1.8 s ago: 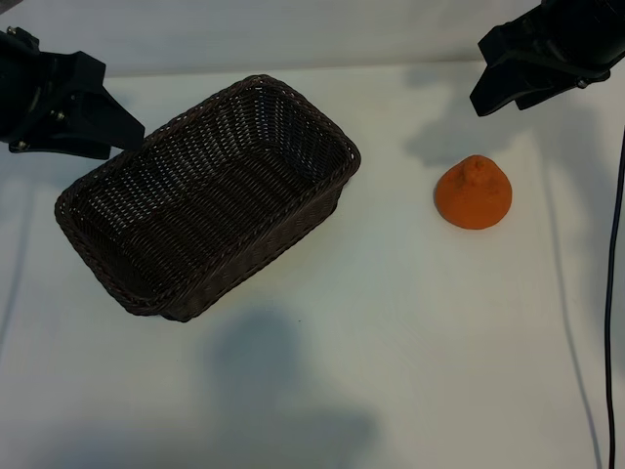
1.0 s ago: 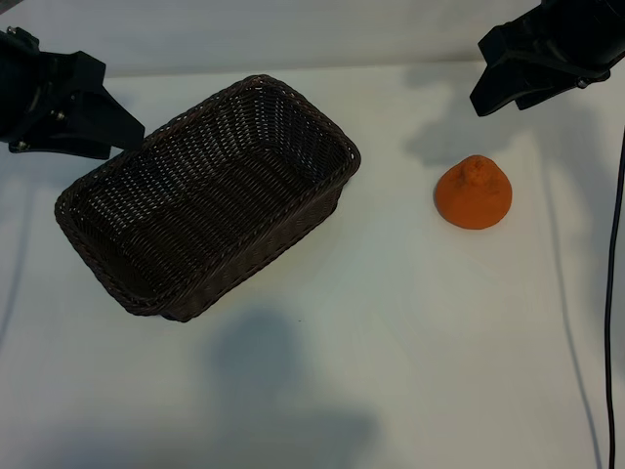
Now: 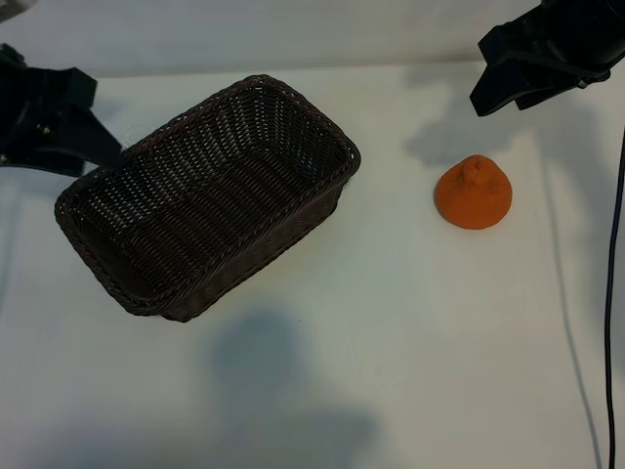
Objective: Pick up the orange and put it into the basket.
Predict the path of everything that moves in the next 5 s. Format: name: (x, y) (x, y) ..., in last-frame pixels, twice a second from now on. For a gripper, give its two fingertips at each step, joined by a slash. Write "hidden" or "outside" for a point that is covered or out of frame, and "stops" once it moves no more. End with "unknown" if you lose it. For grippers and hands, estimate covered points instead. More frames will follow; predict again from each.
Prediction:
dark brown wicker basket: (208, 197) (208, 197) (208, 197) (208, 197) (208, 197) (208, 197) (208, 197) (212, 190) (222, 169) (232, 148) (206, 129)
robot's left gripper: (82, 165)/(117, 157) outside outside/(10, 201) outside/(32, 225) (24, 243)/(55, 215) (50, 245)/(79, 218) (58, 255)/(87, 227) (107, 265)/(133, 240) (117, 258)/(127, 249) (121, 206)/(131, 197) (63, 145)/(75, 140)

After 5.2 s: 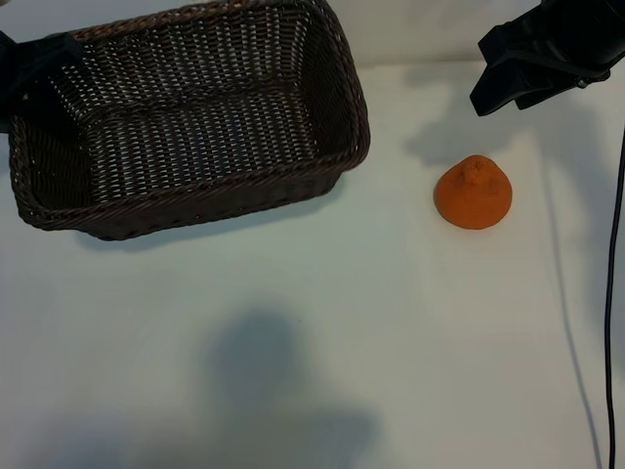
dark brown wicker basket: (192, 121) (218, 131) (239, 152) (259, 176) (274, 190) (285, 196) (294, 202) stops
robot's left gripper: (59, 137)/(71, 131) (71, 137)/(84, 133) (142, 178)/(154, 175) (156, 190)/(167, 188) (163, 194)/(174, 192) (180, 185)/(190, 183) (195, 206)/(205, 203) (193, 199)/(203, 196) (185, 201)/(196, 198) (182, 200)/(207, 193) (177, 190)/(205, 183)

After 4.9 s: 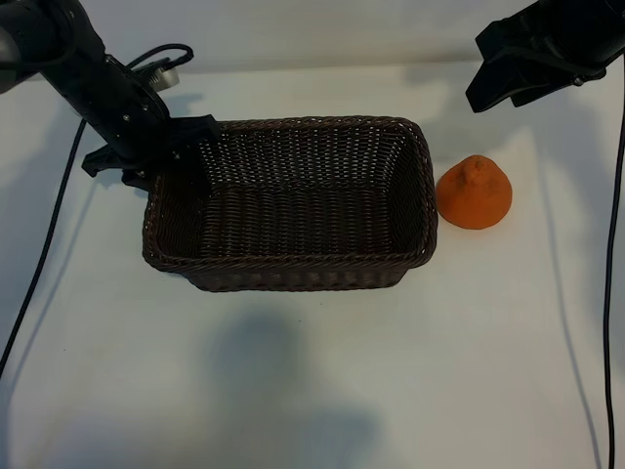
robot's left gripper: (180, 198)/(208, 190) (157, 174)/(187, 168) (144, 145)/(175, 140) (133, 108)/(166, 102) (136, 130)/(166, 123) (103, 140)/(133, 131) stops
robot's right gripper: (475, 101)/(510, 97) (475, 101)/(510, 98) (475, 101)/(510, 98) (475, 101)/(510, 98) (475, 101)/(510, 98) (475, 101)/(510, 98) (474, 98)/(509, 94) (479, 101)/(513, 94) (489, 112)/(522, 101) (476, 156)/(508, 147) (470, 155)/(501, 145)

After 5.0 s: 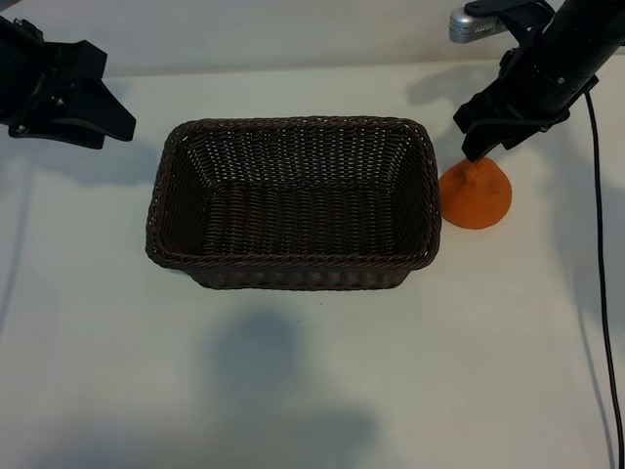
orange: (473, 193) (473, 193) (473, 193) (477, 191) (499, 162) (507, 143) (465, 141) (395, 151) (333, 170) (307, 177) (306, 175)
robot's right gripper: (470, 155)/(500, 144) (471, 175)/(501, 164) (462, 181)/(492, 172) (471, 194)/(479, 191) (507, 156)/(513, 154) (525, 126)/(532, 124) (486, 129)/(492, 128) (375, 122)/(381, 120) (308, 167)/(314, 165) (312, 173)/(316, 168) (305, 161)/(308, 155)

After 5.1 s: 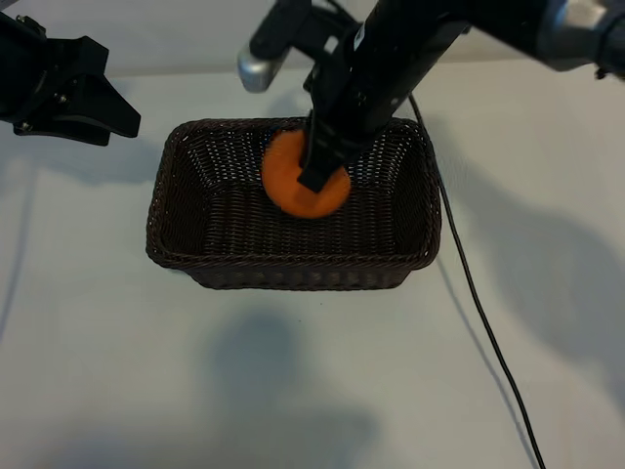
orange: (306, 175) (318, 207) (320, 231) stops
robot's right gripper: (307, 170)/(310, 165) (318, 204)/(321, 199) (309, 216)/(329, 185) (309, 142)/(331, 109) (308, 114)/(333, 82) (356, 83)/(375, 67) (479, 103)/(505, 89) (508, 86)/(533, 73) (508, 86)/(531, 72) (510, 87)/(533, 73) (512, 86)/(538, 75)

